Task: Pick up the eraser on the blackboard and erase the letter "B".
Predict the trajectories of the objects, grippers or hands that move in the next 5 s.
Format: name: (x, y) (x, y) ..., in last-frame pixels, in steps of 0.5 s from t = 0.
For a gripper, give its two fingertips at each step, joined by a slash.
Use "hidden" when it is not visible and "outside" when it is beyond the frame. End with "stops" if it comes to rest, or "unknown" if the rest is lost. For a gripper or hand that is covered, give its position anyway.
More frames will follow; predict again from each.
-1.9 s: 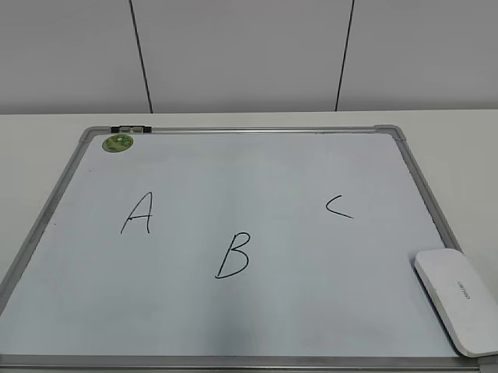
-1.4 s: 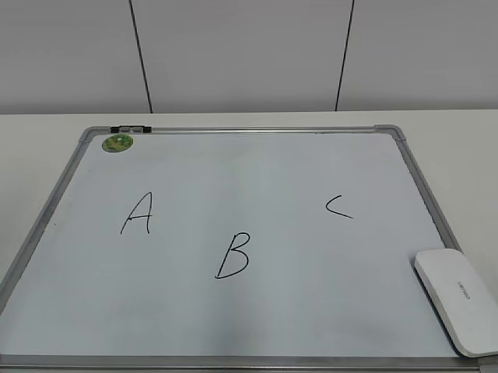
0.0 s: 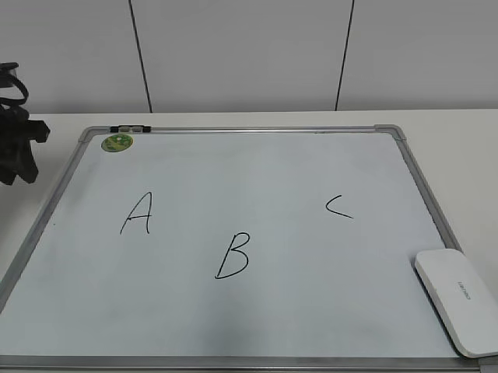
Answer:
robot's left gripper: (52, 162)/(69, 161) (55, 187)/(72, 186) (58, 197)/(75, 196) (61, 204)/(78, 203) (72, 205)/(74, 205) (72, 206)/(73, 206) (72, 205)/(74, 205) stops
robot's right gripper: outside outside outside outside outside outside outside outside outside outside (490, 293)/outside

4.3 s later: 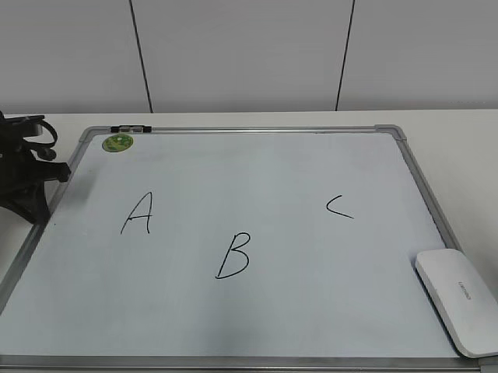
white eraser: (461, 301) (461, 301) (461, 301) (461, 301) (461, 301) (461, 301) (461, 301) (459, 300) (445, 294) (402, 255) (333, 223)
robot's right gripper: outside outside (473, 297)/outside (448, 298)/outside (441, 296)/(492, 292) (437, 302)/(488, 293) (430, 300)/(478, 294) (432, 301)/(474, 295) (430, 300)/(472, 296) (375, 235)/(415, 235) (306, 217)/(342, 210)

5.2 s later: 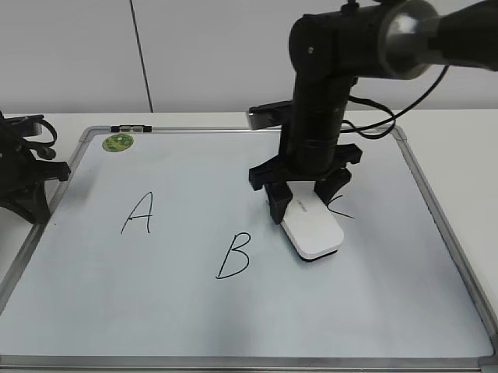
white eraser: (304, 220) (282, 237) (271, 245) (249, 247) (230, 231) (220, 220) (245, 222) (253, 226) (222, 251) (207, 264) (232, 239)
robot's right gripper: (278, 221)/(312, 210) (254, 244)/(287, 230) (245, 250)/(278, 233) (210, 269)/(244, 248) (160, 295)/(199, 273) (204, 211)/(237, 190) (234, 212)/(267, 196) (227, 230)/(259, 215) (193, 255)/(227, 235) (172, 273)/(207, 250) (209, 245)/(241, 226)

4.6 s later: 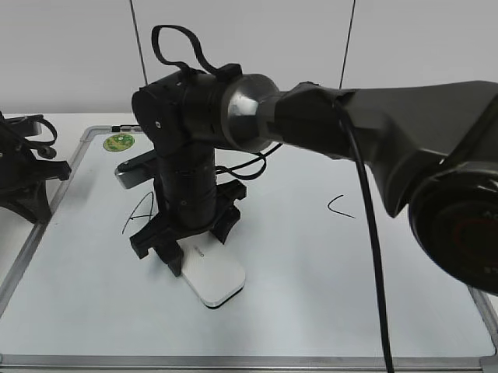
white eraser: (205, 265) (239, 232) (272, 200) (350, 184) (404, 187) (423, 190) (429, 190) (426, 194) (423, 200) (421, 204) (421, 204)
robot's left gripper: (77, 205)/(81, 205) (78, 205)/(82, 205) (79, 205)/(82, 205) (79, 205)/(82, 205) (79, 205)/(82, 205) (79, 205)/(82, 205) (79, 205)/(82, 205) (78, 206)/(82, 205) (78, 206)/(82, 205) (73, 202)/(86, 200) (46, 161)/(78, 158)
robot's right gripper: (178, 268)/(212, 246) (217, 239)/(249, 222) (246, 212)/(277, 197) (335, 162)/(370, 158) (379, 192)/(415, 189) (406, 187)/(441, 187) (405, 187)/(440, 187) (402, 197)/(437, 197) (397, 200)/(433, 201) (390, 189)/(434, 191) (398, 155)/(440, 157)

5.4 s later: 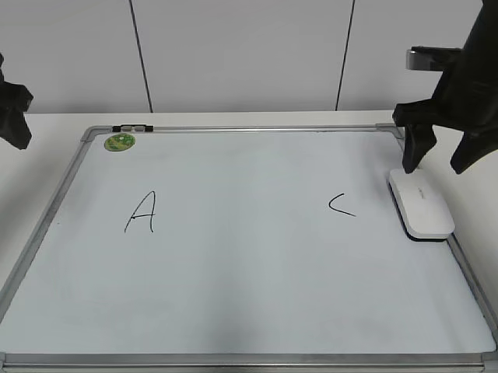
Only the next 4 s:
robot's left gripper: (29, 120)/(65, 122) outside/(30, 188) outside outside outside outside outside outside outside
robot's right gripper: (408, 168)/(449, 168) (408, 218)/(452, 214) (495, 307)/outside outside outside outside outside outside outside

